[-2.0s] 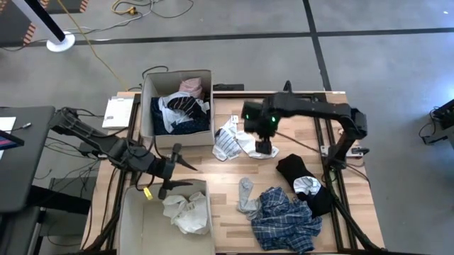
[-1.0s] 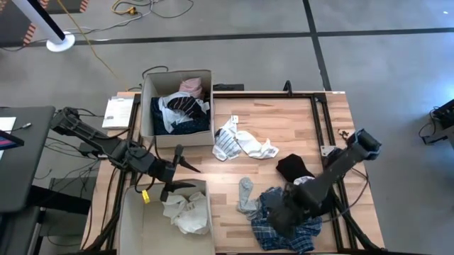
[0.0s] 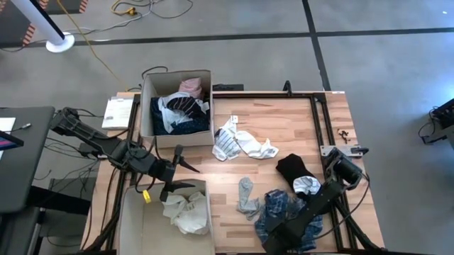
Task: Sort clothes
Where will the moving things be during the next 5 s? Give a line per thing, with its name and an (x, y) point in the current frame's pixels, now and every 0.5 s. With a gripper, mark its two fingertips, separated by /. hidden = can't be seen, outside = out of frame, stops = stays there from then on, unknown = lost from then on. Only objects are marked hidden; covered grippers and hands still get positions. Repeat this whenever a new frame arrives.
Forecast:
blue plaid shorts: (287, 221) (286, 220) (265, 206) (247, 184) (229, 161) (215, 147) (210, 146) (209, 147) (209, 149) (209, 152) (211, 155)
gray sock: (248, 200) (248, 200) (230, 194) stops
robot's left gripper: (200, 173)/(195, 186) (199, 173)/(195, 186) (199, 171)/(195, 185) (197, 167)/(193, 180) (190, 150)/(188, 165) (189, 145)/(187, 166) (194, 146)/(192, 167) (196, 151)/(192, 172) (197, 152)/(192, 173) (200, 158)/(193, 179) (212, 151)/(207, 179)
robot's right gripper: (286, 233)/(287, 219) (281, 224)/(281, 222) (268, 211)/(268, 210) (255, 191)/(255, 190) (238, 169)/(238, 168) (220, 152)/(220, 151) (217, 152)/(217, 150) (217, 155)/(217, 154) (217, 157)/(217, 156) (215, 161)/(215, 159) (213, 159)/(213, 158)

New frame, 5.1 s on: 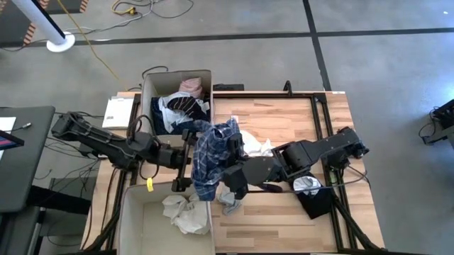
blue plaid shorts: (212, 155) (214, 155) (211, 149) (195, 119) (179, 89) (172, 77) (175, 82) (179, 98) (178, 103) stops
robot's left gripper: (215, 152)/(210, 180) (220, 154)/(217, 173) (214, 154)/(214, 160) (192, 115)/(194, 118) (170, 83)/(172, 85) (164, 72)/(166, 74) (167, 79)/(169, 81) (177, 96)/(178, 98) (177, 103)/(178, 107) (171, 90)/(175, 101) (160, 89)/(165, 101)
robot's right gripper: (212, 161)/(211, 159) (209, 161)/(208, 159) (210, 158)/(209, 148) (211, 145)/(213, 129) (213, 145)/(215, 129) (222, 157)/(224, 141) (228, 169)/(229, 152) (229, 174)/(230, 157) (229, 174)/(231, 157) (230, 174)/(231, 157) (226, 159)/(228, 142)

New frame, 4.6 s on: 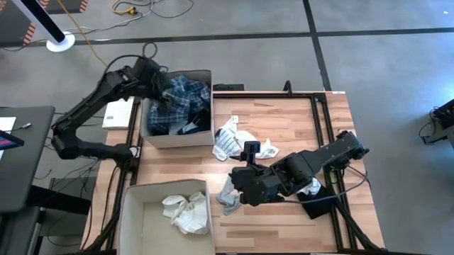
robot's left gripper: (168, 88)/(173, 100) (159, 92)/(164, 105) (173, 100)/(177, 109) (179, 105)/(180, 108) (179, 92)/(181, 93) (175, 99)/(175, 100) (173, 97)/(176, 101) (166, 92)/(171, 103) (148, 102)/(150, 116) (132, 118)/(131, 134) (141, 138)/(135, 154)
robot's right gripper: (229, 172)/(231, 155) (224, 156)/(226, 140) (218, 155)/(220, 139) (221, 168)/(222, 151) (224, 175)/(224, 158) (224, 178)/(224, 161) (225, 177)/(225, 161) (232, 175)/(231, 159) (246, 170)/(247, 154) (252, 171)/(253, 156) (265, 173)/(265, 155)

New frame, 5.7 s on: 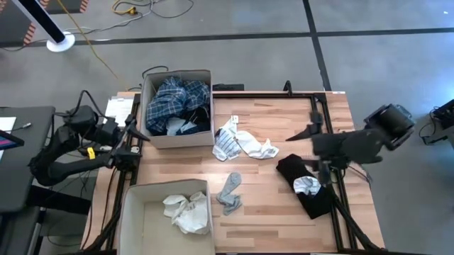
white striped sock: (307, 186) (307, 186) (307, 186) (307, 186) (307, 186) (304, 186) (286, 184) (258, 179) (237, 178) (228, 182) (218, 187)
robot's left gripper: (151, 141)/(144, 156) (150, 142)/(142, 156) (150, 142)/(142, 156) (158, 145)/(151, 158) (158, 145)/(150, 159) (157, 147)/(149, 160) (157, 147)/(149, 160) (156, 145)/(148, 159) (150, 143)/(139, 159) (183, 157)/(171, 171) (205, 164)/(193, 178)
robot's right gripper: (288, 160)/(286, 140) (301, 150)/(299, 131) (296, 177)/(297, 165) (306, 181)/(310, 170) (310, 185)/(317, 175) (310, 184)/(314, 178) (292, 181)/(292, 180) (261, 174)/(261, 174) (234, 165)/(234, 165) (213, 171)/(213, 171) (214, 182)/(214, 182)

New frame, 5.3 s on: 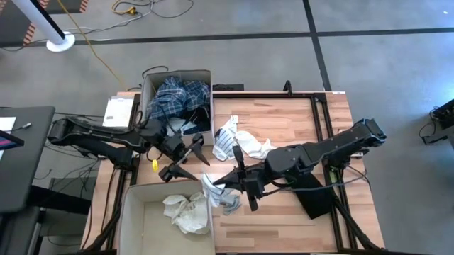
white striped sock: (213, 189) (210, 180) (203, 181) (181, 191) (172, 209) (171, 215) (172, 216) (170, 221) stops
gray sock: (229, 194) (229, 194) (229, 194) (229, 194) (229, 194) (229, 194) (229, 194) (228, 195) (229, 197) (230, 191) (231, 182)
robot's left gripper: (209, 166)/(197, 179) (214, 175)/(203, 188) (207, 182)/(206, 182) (180, 195)/(180, 195) (172, 207)/(171, 207) (170, 216)/(170, 217) (173, 219)/(173, 220) (172, 218)/(170, 220) (176, 205)/(167, 216) (173, 183)/(167, 196) (170, 168)/(167, 183)
robot's right gripper: (215, 184)/(215, 184) (211, 173)/(211, 173) (211, 177)/(210, 174) (220, 186)/(217, 170) (233, 189)/(232, 174) (232, 192)/(232, 178) (231, 194)/(232, 181) (229, 202)/(229, 190) (230, 198)/(230, 197) (231, 190)/(231, 190) (235, 179)/(235, 179)

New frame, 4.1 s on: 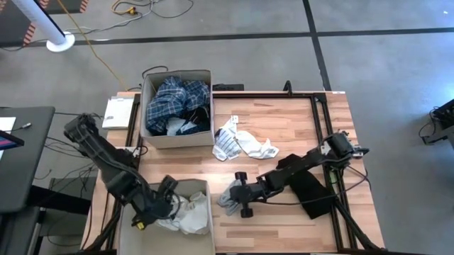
gray sock: (229, 198) (230, 189) (231, 180) (225, 163) (218, 131) (200, 112) (196, 112) (196, 117) (196, 122) (196, 127) (196, 127)
robot's left gripper: (174, 202)/(165, 213) (173, 180)/(168, 193) (169, 167)/(166, 181) (163, 155)/(162, 169) (160, 147)/(159, 161) (158, 152)/(156, 166) (160, 163)/(157, 177) (161, 166)/(158, 180) (165, 172)/(161, 186) (165, 173)/(162, 187) (168, 179)/(164, 193)
robot's right gripper: (230, 198)/(230, 197) (232, 188)/(232, 188) (235, 176)/(235, 176) (230, 158)/(230, 158) (224, 128)/(224, 128) (204, 105)/(204, 105) (197, 99)/(197, 99) (200, 107)/(200, 104) (201, 114)/(202, 105) (218, 114)/(219, 104) (252, 134)/(254, 125)

